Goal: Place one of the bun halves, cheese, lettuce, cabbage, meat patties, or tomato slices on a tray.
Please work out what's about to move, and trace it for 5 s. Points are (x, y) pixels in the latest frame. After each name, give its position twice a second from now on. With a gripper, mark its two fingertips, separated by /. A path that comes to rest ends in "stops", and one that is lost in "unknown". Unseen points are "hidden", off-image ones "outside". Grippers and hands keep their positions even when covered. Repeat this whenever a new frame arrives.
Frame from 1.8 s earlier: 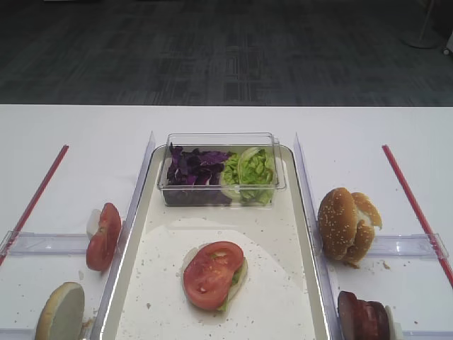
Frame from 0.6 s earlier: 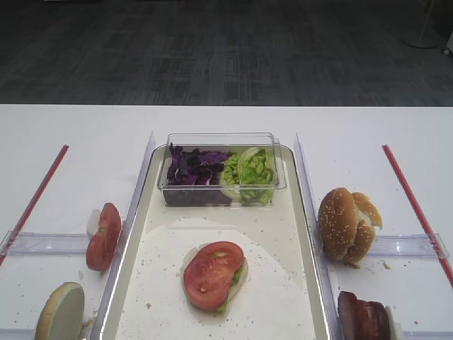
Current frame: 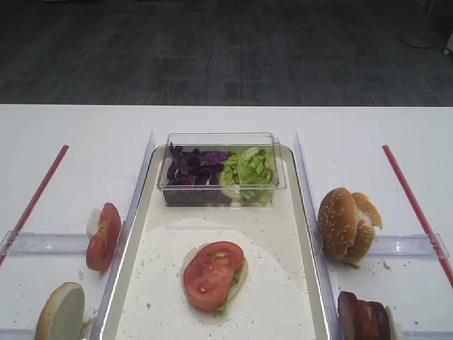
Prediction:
robot's right gripper: outside outside outside outside outside (402, 325)/(447, 321) (346, 334)/(395, 329) (336, 330)/(383, 326) (326, 321)/(370, 317) (321, 324)/(359, 319) (325, 322)/(357, 318)

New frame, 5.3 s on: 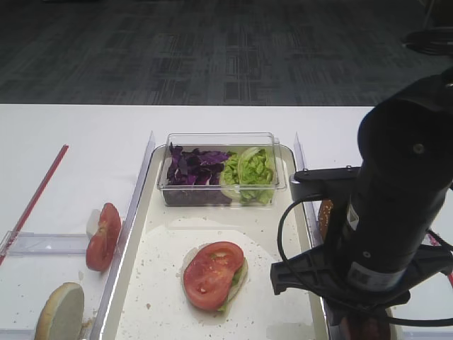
round meat patty slice: (349, 319) (349, 319) (350, 319) (351, 319) (352, 312) (353, 303) (351, 288) (329, 265) (283, 248) (261, 240) (243, 226)
robot's right gripper: (330, 321)/(355, 317) (339, 318)/(351, 316) (341, 318)/(352, 316) (342, 318)/(354, 316) (346, 309)/(358, 307) (345, 287)/(357, 285) (343, 279)/(355, 277) (320, 250)/(331, 248) (271, 236)/(282, 234) (259, 232)/(269, 229) (241, 219)/(251, 217)

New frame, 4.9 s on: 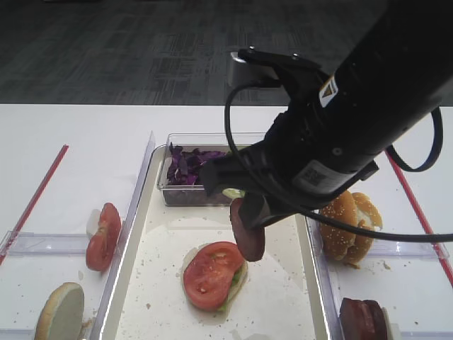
round meat patty slice: (247, 229) (229, 216) (204, 237) (188, 271) (192, 272) (207, 264) (223, 256) (223, 257) (219, 259) stops
robot's right gripper: (245, 222)/(255, 220) (229, 204)/(238, 204) (204, 219)/(212, 222) (195, 257)/(201, 260) (199, 254)/(205, 257) (235, 229)/(239, 233) (236, 245)/(239, 249) (226, 236)/(230, 240) (226, 241)/(230, 245) (227, 251)/(231, 255) (227, 251)/(231, 255)

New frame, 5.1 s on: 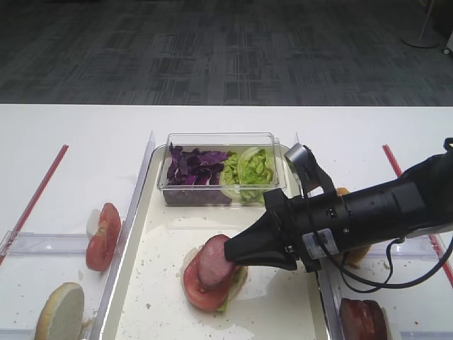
round meat patty slice: (217, 261) (220, 264) (222, 268) (224, 270) stops
robot's right gripper: (227, 251)/(231, 255) (227, 254)/(232, 259) (224, 250)/(235, 262) (219, 248)/(236, 266) (217, 245)/(235, 263) (216, 244)/(237, 264) (216, 247)/(237, 267) (216, 245)/(238, 263) (215, 243)/(237, 260) (218, 235)/(243, 250) (226, 204)/(255, 214)

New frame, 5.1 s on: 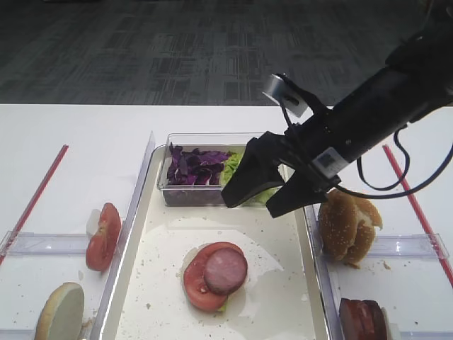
robot's right gripper: (233, 199)/(264, 208) (275, 177)/(312, 175) (336, 158)/(376, 142) (357, 152)/(399, 132) (372, 147)/(417, 132) (426, 139)/outside (431, 137)/outside (452, 109)/outside outside outside outside

